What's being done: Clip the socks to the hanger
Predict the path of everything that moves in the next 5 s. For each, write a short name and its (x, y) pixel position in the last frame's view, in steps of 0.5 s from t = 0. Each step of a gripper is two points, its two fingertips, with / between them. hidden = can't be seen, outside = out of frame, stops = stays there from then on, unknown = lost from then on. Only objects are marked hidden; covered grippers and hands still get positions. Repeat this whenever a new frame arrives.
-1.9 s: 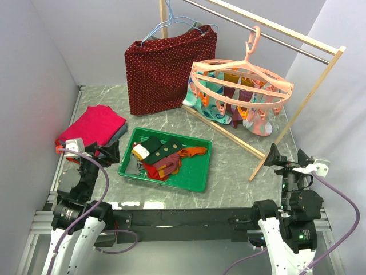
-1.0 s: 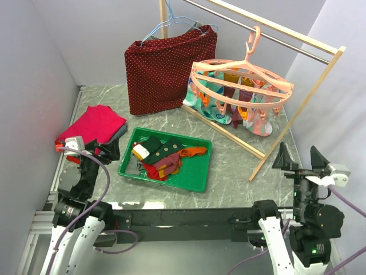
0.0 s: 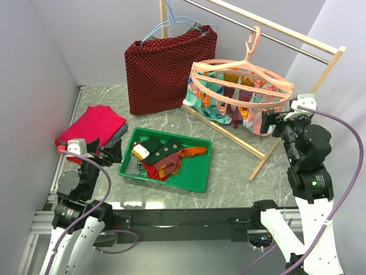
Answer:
robot's left gripper: (99, 139)/(119, 138) (100, 139)/(120, 138) (100, 139)/(120, 138) (99, 139)/(119, 139) (97, 140)/(117, 139) (98, 140)/(118, 140) (98, 140)/(118, 140) (98, 140)/(118, 140) (98, 140)/(118, 140) (99, 140)/(119, 140) (108, 138)/(127, 142)
robot's right gripper: (263, 111)/(289, 109) (266, 112)/(290, 108) (264, 122)/(290, 116) (269, 127)/(293, 125) (266, 117)/(290, 114) (261, 111)/(285, 106) (259, 110)/(281, 104) (261, 108)/(284, 102) (262, 107)/(282, 101) (265, 106)/(273, 103) (262, 108)/(268, 106)

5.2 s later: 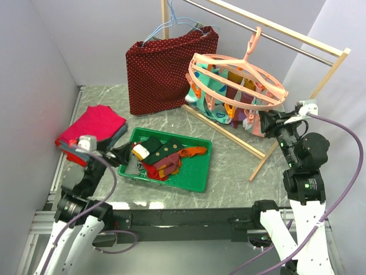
robot's left gripper: (111, 138)/(130, 141) (125, 141)/(142, 145) (133, 143)/(150, 138) (131, 155)/(144, 148) (134, 155)/(141, 151) (140, 145)/(140, 145) (147, 140)/(160, 138) (131, 151)/(142, 144) (136, 153)/(146, 148) (148, 147)/(158, 143) (152, 142)/(154, 142)
robot's right gripper: (261, 109)/(266, 108) (258, 109)/(264, 109) (254, 110)/(259, 110) (253, 112)/(258, 111) stops

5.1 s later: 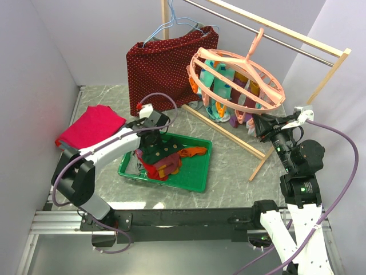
dark green sock with white and yellow cuff: (151, 147) (138, 131) (160, 149) (169, 153) (169, 154) (166, 157) (166, 157) (172, 153) (193, 145) (217, 142) (226, 140)
robot's left gripper: (153, 140)/(153, 140) (131, 115)/(131, 115) (170, 147)/(171, 148) (183, 157)/(188, 163) (188, 155)/(194, 163) (179, 166)/(183, 178) (178, 165)/(181, 174) (184, 162)/(184, 162) (203, 125)/(203, 125) (221, 131)/(221, 131) (228, 130)/(228, 130)

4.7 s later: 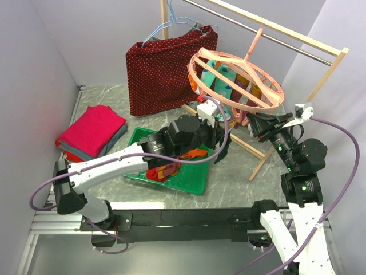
dark green sock with white and yellow cuff: (224, 142) (227, 139) (227, 139) (228, 140) (230, 140) (235, 143) (239, 146) (242, 146) (251, 137) (254, 137) (259, 135)
robot's left gripper: (225, 130)/(225, 130) (230, 133)/(230, 133) (233, 134)/(233, 134) (232, 131)/(232, 131) (236, 129)/(236, 129) (239, 130)/(239, 130) (243, 129)/(243, 129) (245, 127)/(246, 127) (237, 127)/(249, 133) (202, 126)/(223, 135) (148, 127)/(168, 129)
robot's right gripper: (248, 113)/(253, 112) (246, 112)/(250, 111) (246, 112)/(250, 111) (248, 112)/(252, 111) (248, 111)/(252, 111) (250, 111)/(254, 111) (251, 111)/(255, 110) (252, 111)/(256, 111) (251, 115)/(261, 115) (246, 127)/(262, 121) (244, 127)/(262, 120)

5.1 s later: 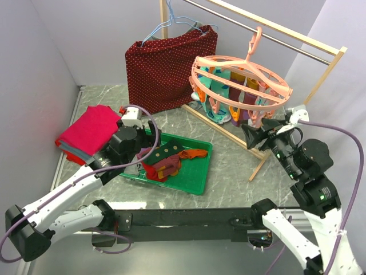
dark green sock with gold dots: (162, 151) (162, 151) (162, 151) (162, 151) (162, 151) (162, 151) (162, 151) (162, 151) (162, 151) (166, 147) (178, 132)
robot's left gripper: (140, 130)/(160, 130) (140, 132)/(160, 133) (140, 132)/(160, 133) (140, 132)/(160, 133) (141, 132)/(161, 133) (150, 132)/(168, 135) (151, 139)/(170, 141) (144, 154)/(161, 149) (140, 160)/(149, 153) (147, 158)/(148, 157) (171, 125)/(171, 125)
robot's right gripper: (243, 124)/(261, 119) (241, 113)/(260, 111) (240, 111)/(260, 110) (243, 109)/(263, 109) (250, 109)/(258, 110) (249, 112)/(256, 112) (245, 110)/(251, 110) stops

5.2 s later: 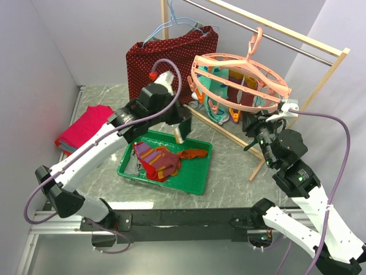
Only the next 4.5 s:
dark green sock with gold dots: (183, 126) (184, 146) (175, 158) (174, 159) (174, 159) (176, 159) (177, 157) (181, 154) (206, 147) (218, 149)
robot's left gripper: (189, 115)/(189, 115) (170, 135)/(171, 135) (133, 152)/(150, 149) (175, 155)/(187, 165) (193, 162)/(197, 172) (193, 159)/(197, 168) (194, 163)/(196, 168) (199, 158)/(199, 158) (213, 140)/(213, 140) (223, 139)/(223, 139)
robot's right gripper: (244, 110)/(249, 110) (243, 110)/(249, 110) (241, 110)/(247, 110) (241, 110)/(247, 110) (242, 110)/(248, 110) (241, 110)/(247, 110) (241, 110)/(247, 111) (241, 111)/(247, 111) (238, 110)/(244, 110) (237, 110)/(242, 110)

